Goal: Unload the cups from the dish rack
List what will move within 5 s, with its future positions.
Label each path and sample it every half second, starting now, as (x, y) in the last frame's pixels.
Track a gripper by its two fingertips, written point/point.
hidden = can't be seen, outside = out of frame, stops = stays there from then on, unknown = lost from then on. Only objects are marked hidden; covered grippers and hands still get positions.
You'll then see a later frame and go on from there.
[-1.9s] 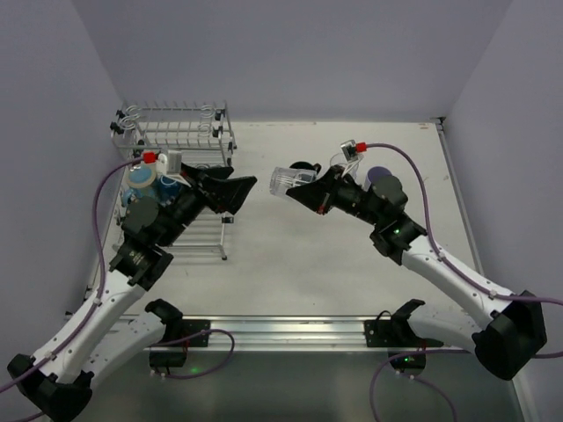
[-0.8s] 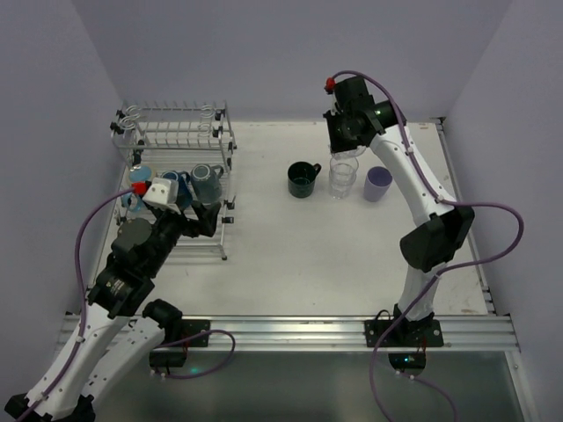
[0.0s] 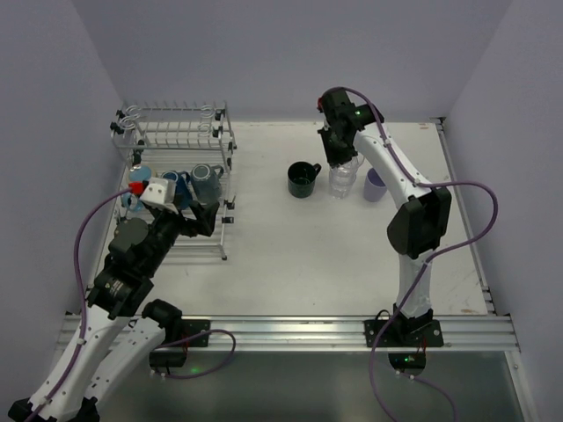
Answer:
grey mug with cream interior: (207, 183) (207, 183) (207, 183) (207, 183) (207, 183) (207, 183) (207, 186) (209, 197) (213, 201) (218, 197) (228, 196)
robot's left gripper: (185, 194)/(217, 201) (184, 193)/(217, 200) (189, 196)/(221, 194) (190, 178)/(222, 173) (184, 176)/(214, 170) (191, 174)/(215, 169) (189, 182)/(212, 177) (183, 182)/(206, 176) (185, 186)/(207, 181) (191, 177)/(211, 172) (203, 177)/(221, 172)
robot's right gripper: (335, 166)/(337, 165) (325, 166)/(347, 160) (310, 179)/(340, 171) (310, 204)/(332, 194) (306, 209)/(327, 196) (303, 211)/(323, 197) (302, 208)/(321, 197) (274, 215)/(289, 209) (248, 217)/(263, 211) (233, 211)/(246, 207) (230, 207)/(239, 208)

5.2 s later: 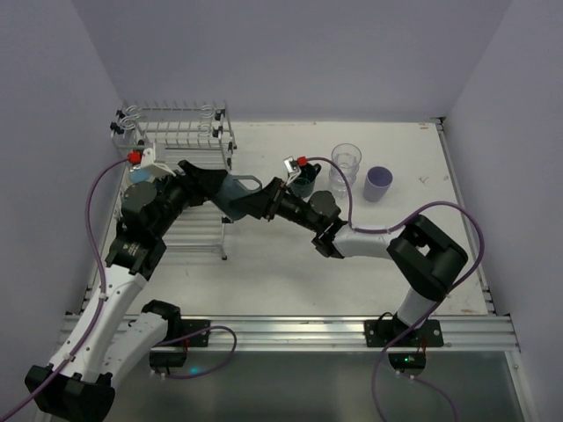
grey mug with cream interior: (233, 196) (246, 200) (255, 218) (281, 207) (306, 217) (304, 221) (300, 222) stops
dark blue mug: hidden (176, 189) (176, 189) (176, 189) (176, 189) (176, 189) (176, 189) (176, 189) (176, 189) (177, 191) (187, 201)
robot's left gripper: (209, 174)/(225, 170) (219, 185)/(231, 183) (219, 192)/(237, 194) (188, 184)/(218, 189) (166, 211)/(199, 209) (161, 210)/(195, 207) (165, 200)/(198, 192) (163, 190)/(193, 177) (153, 190)/(182, 178) (159, 187)/(183, 178) (164, 196)/(188, 187)
robot's right gripper: (231, 201)/(237, 201) (245, 205)/(246, 204) (257, 219)/(257, 219) (273, 213)/(275, 212) (300, 220)/(303, 219) (289, 227)/(293, 225) (278, 224)/(304, 209) (281, 222)/(306, 207) (280, 218)/(305, 204) stops

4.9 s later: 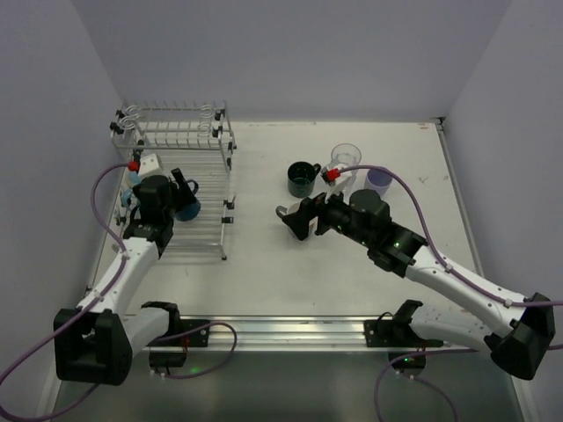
dark blue mug: (184, 201) (207, 197) (222, 206) (235, 213) (247, 213) (289, 212) (349, 205) (345, 214) (341, 223) stops
robot's left gripper: (163, 197)/(187, 188) (185, 193)/(206, 187) (208, 198)/(219, 197) (219, 205)/(225, 206) (226, 208)/(232, 210) (217, 190)/(235, 198) (193, 198)/(221, 205) (186, 198)/(216, 203) (159, 201)/(192, 195) (143, 194)/(174, 180) (127, 175)/(160, 167)
robot's right gripper: (283, 217)/(307, 202) (269, 220)/(284, 210) (251, 233)/(259, 225) (238, 222)/(244, 214) (236, 220)/(237, 218) (276, 220)/(278, 218) (339, 211)/(343, 211) (331, 227)/(335, 227) (315, 223)/(338, 218) (319, 217)/(347, 210) (319, 215)/(347, 207)

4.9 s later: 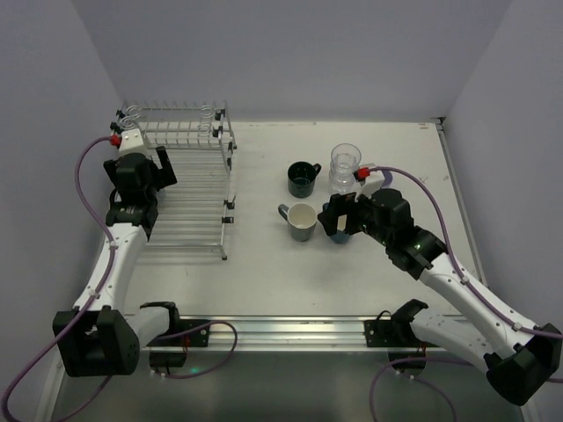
light blue patterned mug: (144, 186) (144, 186) (144, 186) (146, 186) (159, 188) (178, 193) (198, 185) (222, 183) (240, 185) (257, 198) (295, 200)
robot's left gripper: (130, 176)/(163, 168) (128, 176)/(160, 173) (125, 177)/(156, 173) (130, 179)/(160, 175) (137, 183)/(165, 177) (161, 185)/(187, 179) (176, 177)/(198, 172) (204, 172)/(217, 176) (227, 174)/(234, 184) (237, 190)/(241, 201) (224, 179)/(237, 202)
robot's right gripper: (319, 215)/(347, 207) (317, 215)/(344, 206) (315, 216)/(341, 206) (312, 216)/(339, 206) (314, 218)/(340, 207) (317, 214)/(342, 202) (280, 224)/(295, 213) (249, 195)/(262, 186) (243, 192)/(247, 185) (255, 205)/(254, 203) (286, 199)/(286, 198)

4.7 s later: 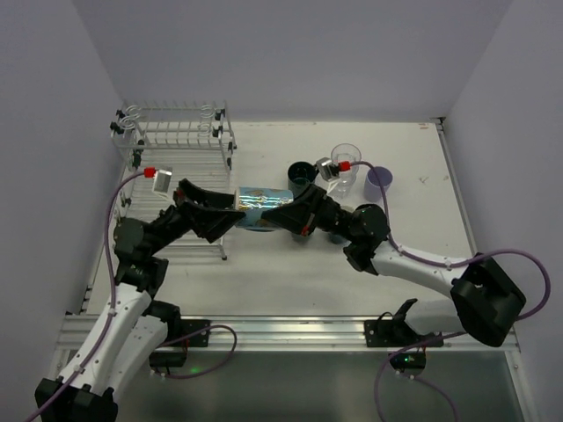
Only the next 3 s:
light blue patterned mug: (265, 208) (323, 192) (375, 201) (384, 224) stops
robot's left gripper: (236, 196)/(243, 211) (219, 177)/(236, 199) (219, 200)/(240, 221) (215, 206)/(238, 225) (211, 205)/(236, 222) (205, 203)/(232, 215) (171, 172)/(204, 185)
robot's right gripper: (263, 212)/(262, 210) (306, 194)/(307, 194) (380, 191)/(384, 192) (370, 217)/(375, 218) (363, 213)/(378, 217) (394, 192)/(426, 193) (422, 215)/(453, 215)

